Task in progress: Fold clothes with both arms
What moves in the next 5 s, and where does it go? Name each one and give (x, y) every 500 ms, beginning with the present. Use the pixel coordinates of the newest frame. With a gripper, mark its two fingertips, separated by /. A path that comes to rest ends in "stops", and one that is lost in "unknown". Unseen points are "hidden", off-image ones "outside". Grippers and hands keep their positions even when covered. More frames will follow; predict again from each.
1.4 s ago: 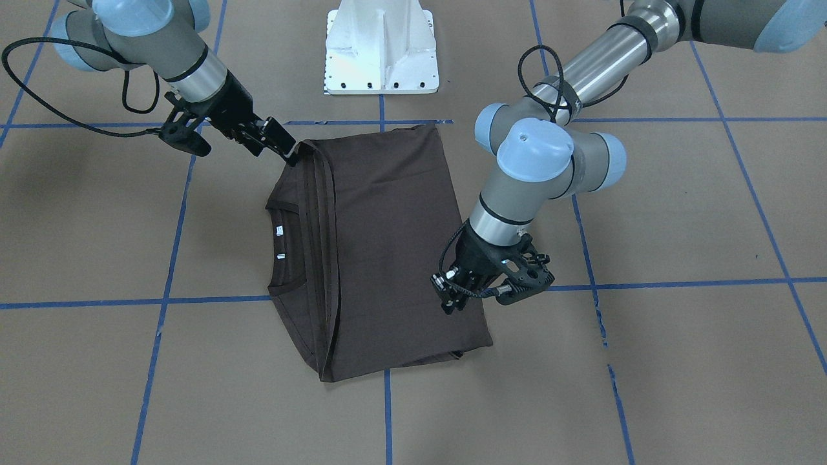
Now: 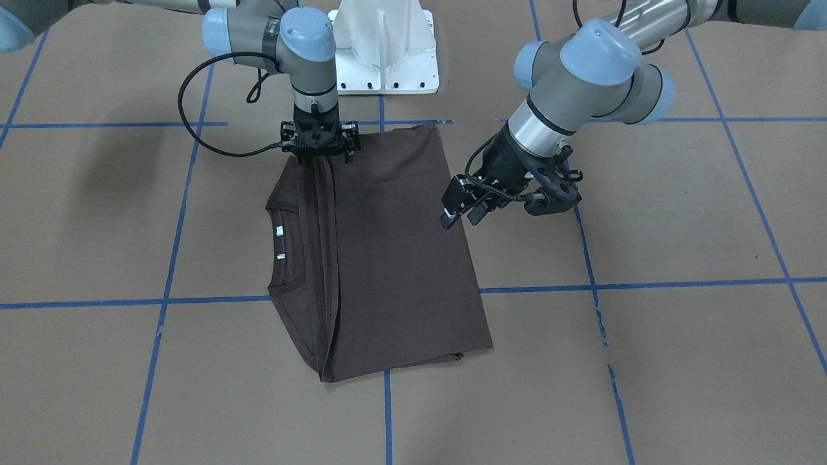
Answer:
robot's left gripper: (470, 224)/(444, 227) (470, 224)/(445, 228) (471, 224)/(445, 227) (471, 224)/(445, 227) (472, 225)/(446, 229) (472, 225)/(446, 228) (472, 225)/(446, 229) (472, 226)/(446, 229) (469, 224)/(444, 227) (456, 189)/(433, 194) (442, 140)/(422, 147)
robot's right gripper: (346, 162)/(304, 163) (302, 164)/(259, 169) (276, 154)/(233, 159) (316, 154)/(281, 148) (322, 168)/(300, 159) (313, 168)/(299, 162) (299, 166)/(292, 163) (300, 164)/(296, 163) (300, 161)/(299, 160) (293, 144)/(293, 144) (291, 137)/(290, 137)

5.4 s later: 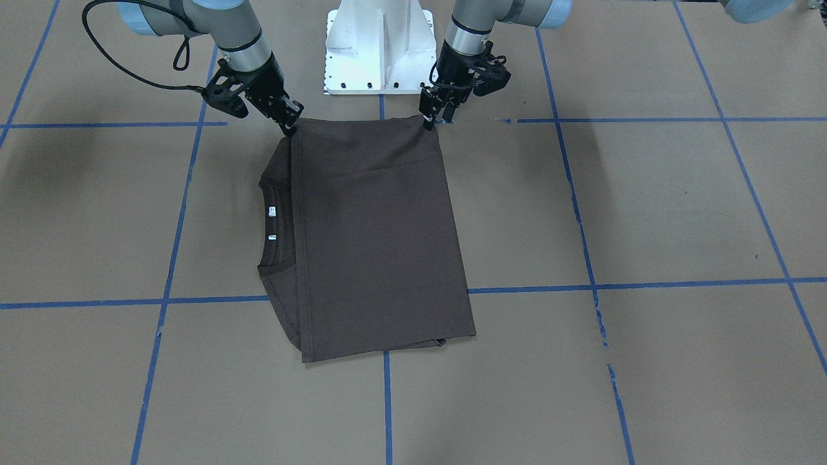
dark brown T-shirt: (364, 238) (363, 236) (362, 234) (360, 225) (358, 219) (359, 221) (360, 223) (360, 233) (360, 243) stops
robot's left gripper: (445, 123)/(426, 131) (440, 113)/(423, 121) (431, 116)/(426, 118) (429, 116)/(429, 116) (429, 74)/(429, 75) (441, 99)/(441, 99) (448, 141)/(447, 141) (454, 179)/(454, 179) (463, 214)/(462, 214) (460, 234)/(459, 235) (459, 245)/(458, 245)
robot's right gripper: (293, 135)/(292, 135) (295, 132)/(294, 132) (295, 132)/(294, 131) (297, 129)/(296, 129) (294, 98)/(293, 98) (305, 125)/(304, 125) (302, 170)/(301, 170) (291, 198)/(290, 198) (294, 218)/(292, 217) (287, 224)/(286, 224) (285, 228)/(283, 227)

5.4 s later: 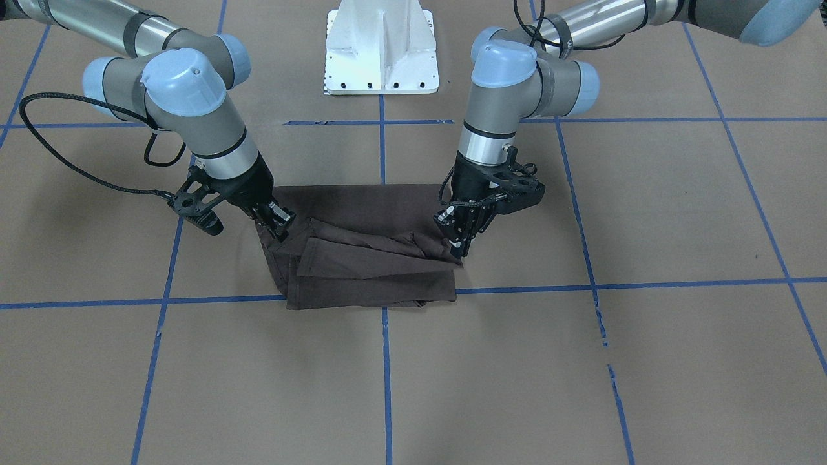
robot's left gripper: (460, 263)/(456, 265) (470, 261)/(445, 271) (475, 230)/(454, 235) (485, 206)/(464, 209) (486, 204)/(466, 207) (486, 204)/(466, 207) (484, 201)/(464, 205) (484, 200)/(464, 204) (525, 191)/(504, 192) (677, 192)/(647, 188) outside/(801, 177)
robot's right gripper: (285, 245)/(280, 242) (301, 251)/(272, 234) (327, 217)/(312, 210) (354, 205)/(354, 205) (365, 220)/(365, 220) (353, 250)/(353, 250) (289, 319)/(289, 319) (252, 343)/(252, 343) (126, 366)/(126, 366) outside outside

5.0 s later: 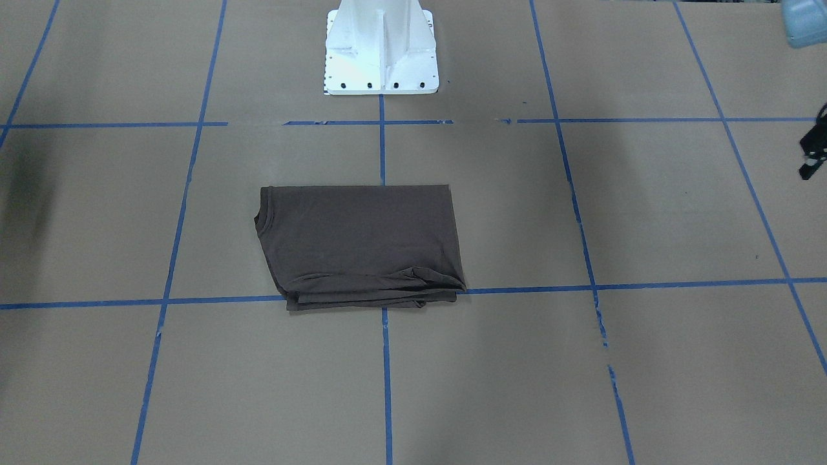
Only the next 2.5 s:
robot's left gripper: outside/(797, 178) outside outside outside outside outside

